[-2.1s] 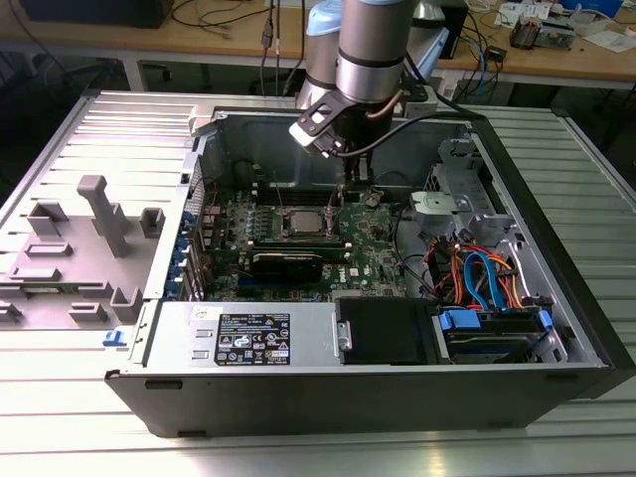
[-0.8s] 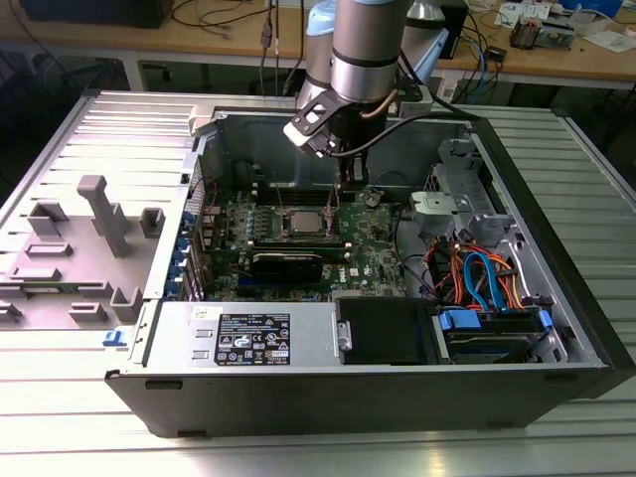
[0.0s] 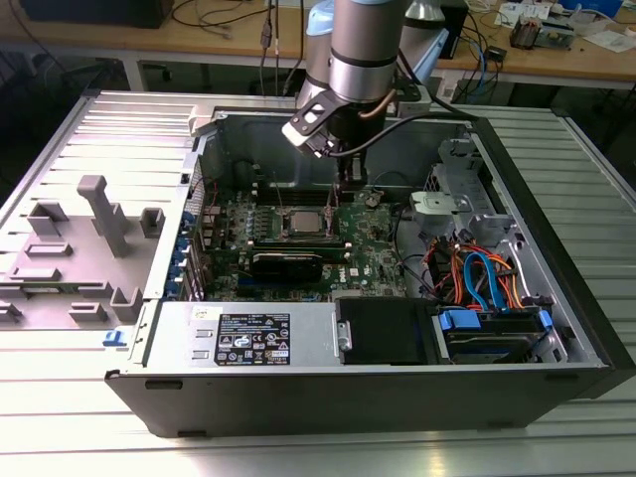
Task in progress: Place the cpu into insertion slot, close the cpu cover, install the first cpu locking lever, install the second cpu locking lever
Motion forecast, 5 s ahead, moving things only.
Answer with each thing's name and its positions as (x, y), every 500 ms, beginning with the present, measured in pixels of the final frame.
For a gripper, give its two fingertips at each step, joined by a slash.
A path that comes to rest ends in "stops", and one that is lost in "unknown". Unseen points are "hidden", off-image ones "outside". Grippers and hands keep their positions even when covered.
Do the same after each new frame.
metal CPU socket cover: (329, 209) (323, 212) (316, 216) (310, 219) stops
gripper: (345, 199)/(345, 199) (344, 199)/(344, 199) (341, 199)/(341, 199) (339, 199)/(339, 199) (339, 199)/(339, 199) (338, 200)/(338, 200) (334, 201)/(334, 201) (331, 202)/(331, 201) (327, 202)/(327, 202) (322, 203)/(322, 203) (316, 205)/(316, 204)

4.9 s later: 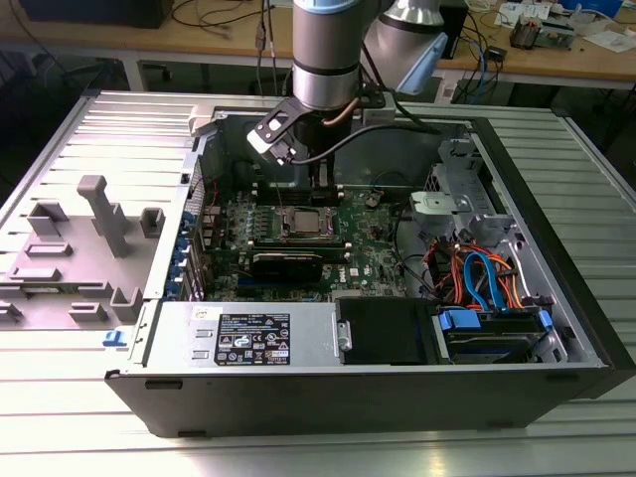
gripper: (317, 205)/(317, 204) (312, 206)/(312, 206) (305, 211)/(305, 210) (299, 214)/(299, 214) (297, 215)/(297, 215) (297, 215)/(297, 215) (296, 216)/(296, 216) (295, 219)/(295, 218) stops

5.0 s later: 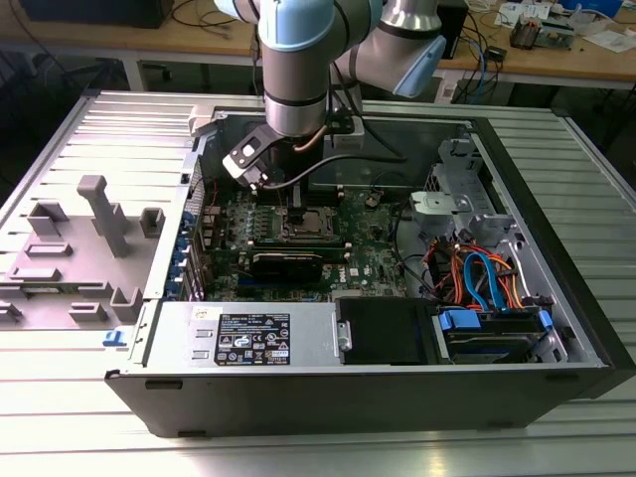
gripper: (295, 221)/(295, 221) (295, 220)/(295, 220) (295, 218)/(295, 218) (301, 218)/(301, 218) (303, 218)/(303, 218) (306, 218)/(306, 218) stops

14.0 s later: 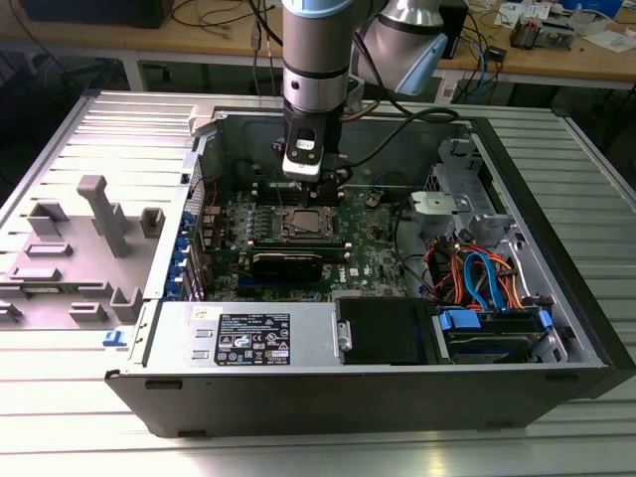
gripper: (308, 203)/(308, 203) (308, 203)/(308, 203) (304, 203)/(303, 203) (303, 203)/(303, 203) (303, 203)/(302, 203) (303, 200)/(302, 200) (302, 199)/(302, 199) (300, 199)/(300, 199) (291, 198)/(291, 198) (289, 197)/(289, 197) (284, 197)/(284, 197)

